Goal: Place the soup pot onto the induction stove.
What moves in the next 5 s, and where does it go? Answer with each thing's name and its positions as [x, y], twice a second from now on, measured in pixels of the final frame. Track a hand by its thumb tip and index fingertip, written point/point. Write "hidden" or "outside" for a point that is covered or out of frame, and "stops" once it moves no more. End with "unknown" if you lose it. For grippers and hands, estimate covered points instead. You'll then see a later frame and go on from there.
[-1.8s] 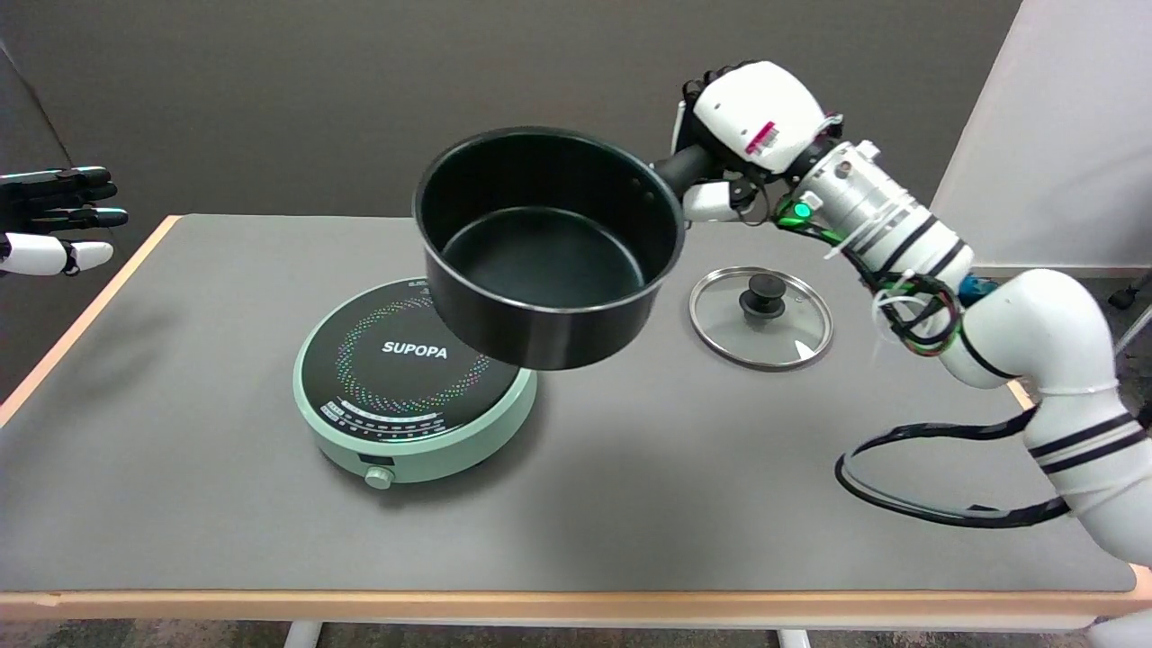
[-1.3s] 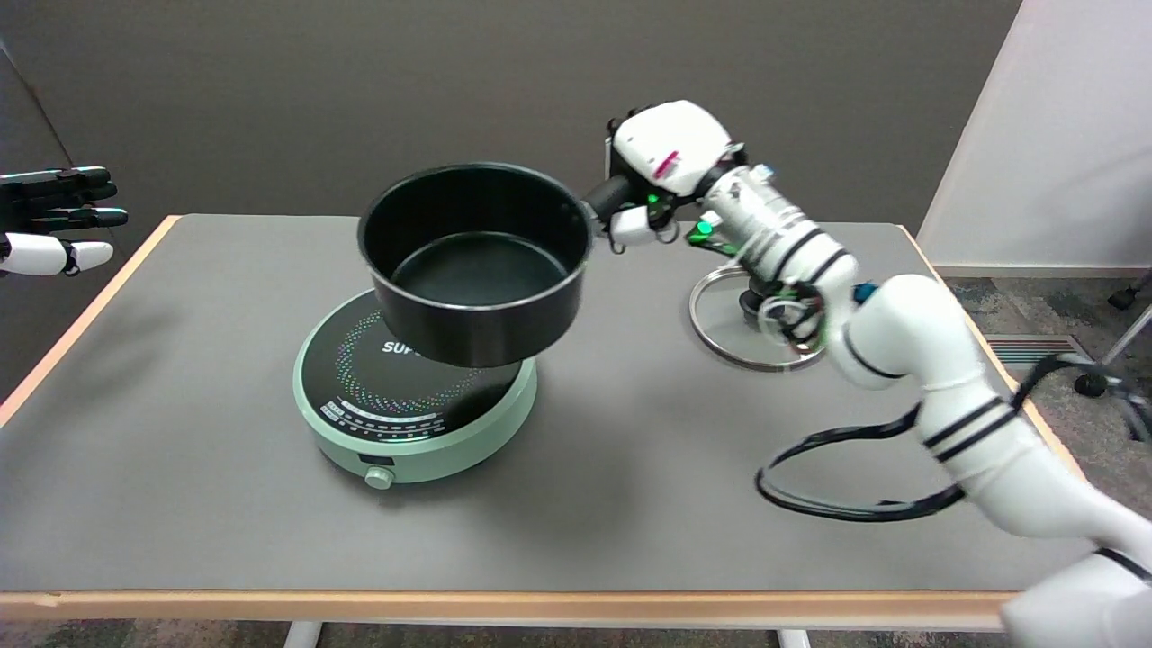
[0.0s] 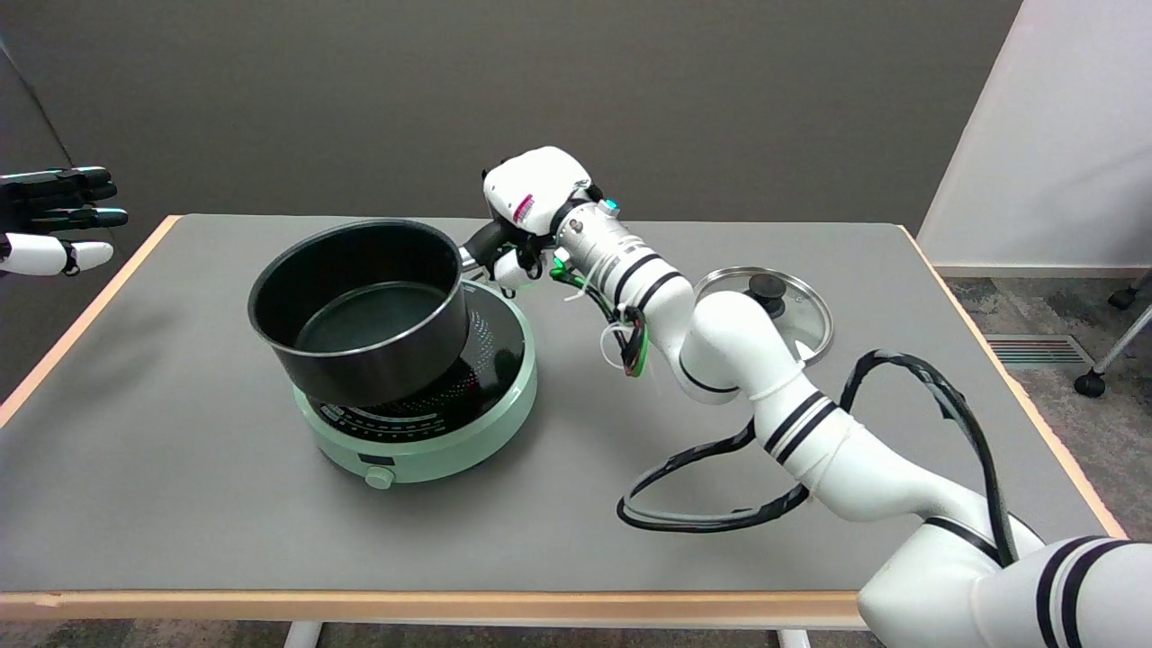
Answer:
black soup pot: [367, 310] [369, 315] [373, 318] [382, 316] [391, 313] [398, 311] [399, 310] [398, 311] [394, 319] [401, 324] [409, 322]
right robot hand: [497, 270]/[499, 239] [496, 276]/[497, 245] [497, 281]/[497, 250] [504, 282]/[506, 252] [512, 283]/[515, 253] [519, 284]/[523, 254] [522, 281]/[528, 254] [524, 281]/[531, 256] [522, 286]/[529, 261] [529, 292]/[535, 265] [533, 288]/[538, 263]

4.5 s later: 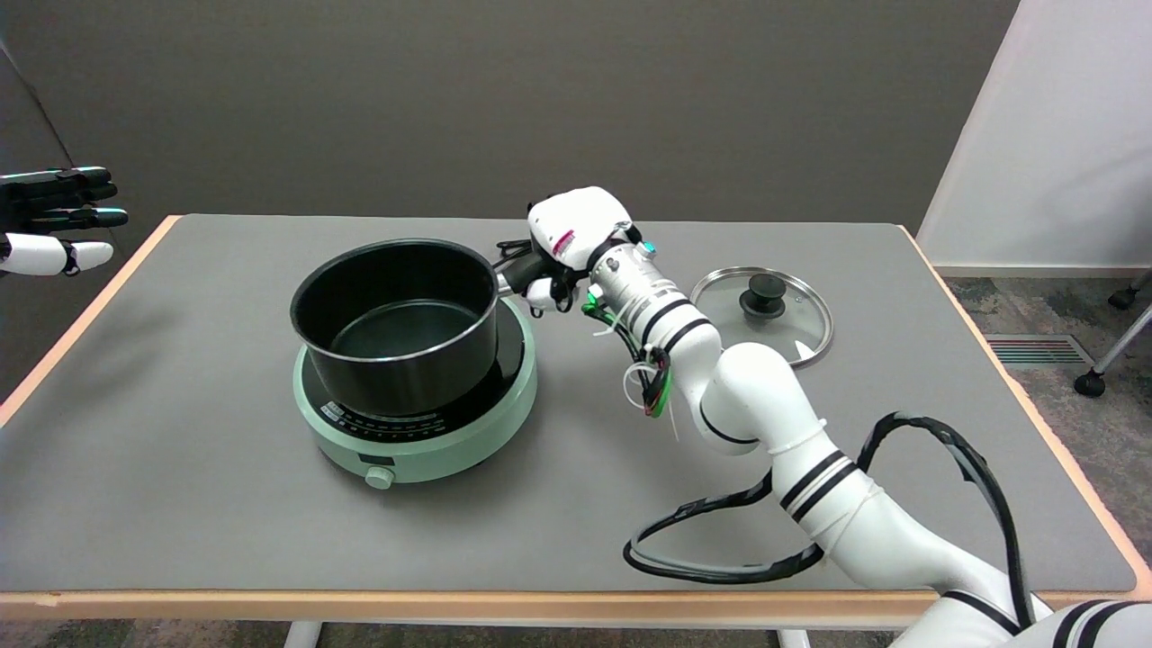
black soup pot: [401, 324] [409, 322] [413, 312] [418, 301] [411, 304] [401, 319] stops
right robot hand: [529, 292]/[535, 265] [533, 288]/[538, 263] [537, 283]/[543, 258] [542, 277]/[547, 252] [538, 282]/[544, 256] [528, 294]/[532, 265] [521, 298]/[525, 268] [519, 300]/[522, 270] [519, 307]/[520, 268] [520, 315]/[517, 265] [543, 341]/[512, 252]

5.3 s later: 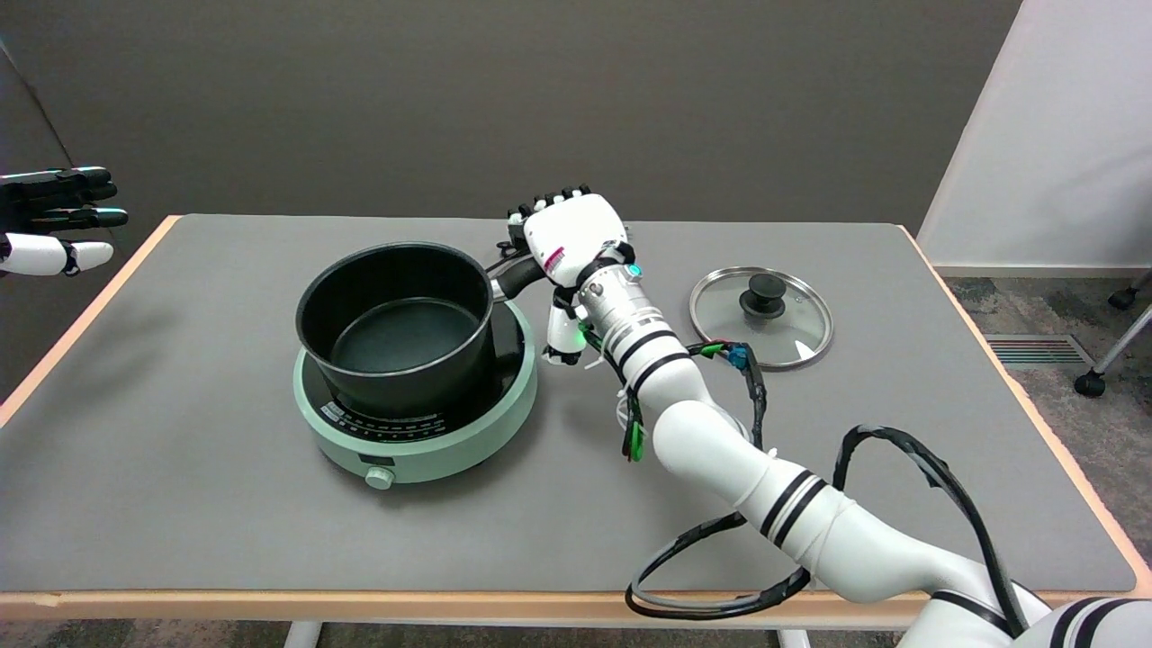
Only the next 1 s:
right robot hand: [556, 356]/[509, 245] [564, 378]/[493, 190] [593, 363]/[508, 151]

